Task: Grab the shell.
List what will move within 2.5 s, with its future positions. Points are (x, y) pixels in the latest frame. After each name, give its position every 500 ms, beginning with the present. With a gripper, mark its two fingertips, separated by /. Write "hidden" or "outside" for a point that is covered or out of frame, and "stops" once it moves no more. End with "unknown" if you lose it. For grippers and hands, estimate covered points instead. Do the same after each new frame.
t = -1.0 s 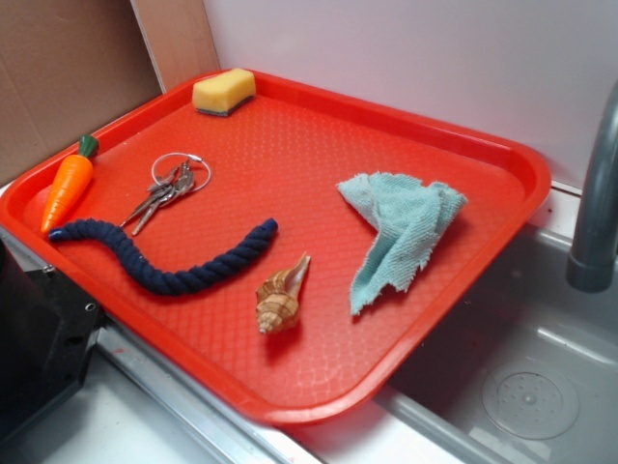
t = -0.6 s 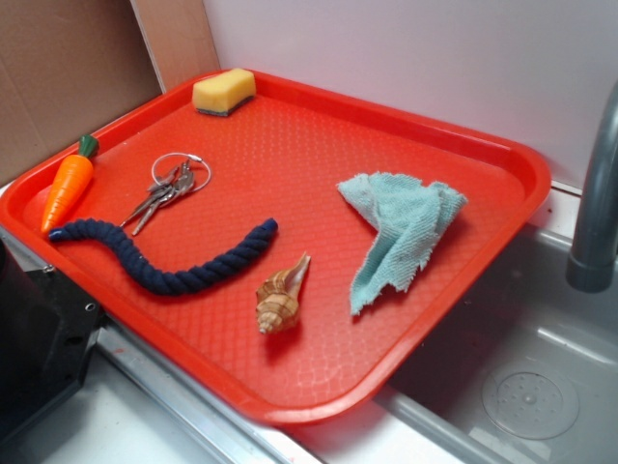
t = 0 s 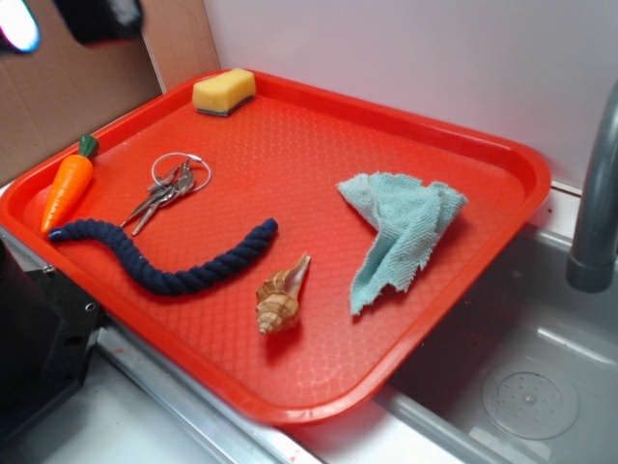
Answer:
brown spiral seashell: (280, 300) (280, 300) (280, 300) (283, 301) (296, 306) (258, 264)
robot's right gripper: (32, 51)/(114, 40) (151, 156)/(243, 138) (223, 241)/(315, 236) (261, 301)/(348, 304) (287, 311)/(346, 315) (249, 238)/(299, 241)

